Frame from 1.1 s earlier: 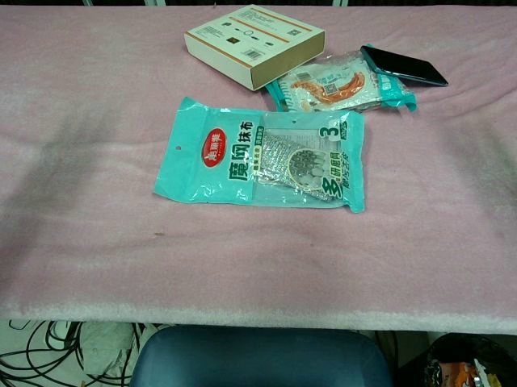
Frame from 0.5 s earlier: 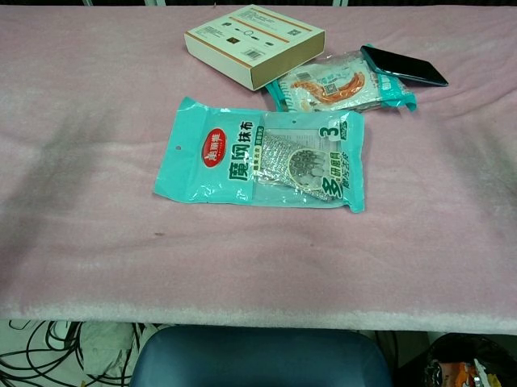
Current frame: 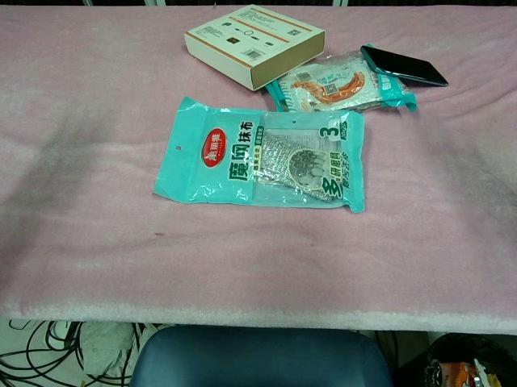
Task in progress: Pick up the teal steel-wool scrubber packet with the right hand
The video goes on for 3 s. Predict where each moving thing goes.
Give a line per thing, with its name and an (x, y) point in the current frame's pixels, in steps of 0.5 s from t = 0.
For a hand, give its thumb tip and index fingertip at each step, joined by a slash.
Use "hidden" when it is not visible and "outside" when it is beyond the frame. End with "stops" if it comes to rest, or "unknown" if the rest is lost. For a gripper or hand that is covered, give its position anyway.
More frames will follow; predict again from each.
teal steel-wool scrubber packet: (263, 156) (263, 156) (263, 156) (263, 156) (266, 157) (321, 107) (450, 74)
right robot hand: outside (466, 158)/(435, 20) (334, 182)/(294, 75) (291, 191)/(256, 101) (279, 187)/(260, 124) (319, 137)/(314, 74) (437, 123)/(448, 35)

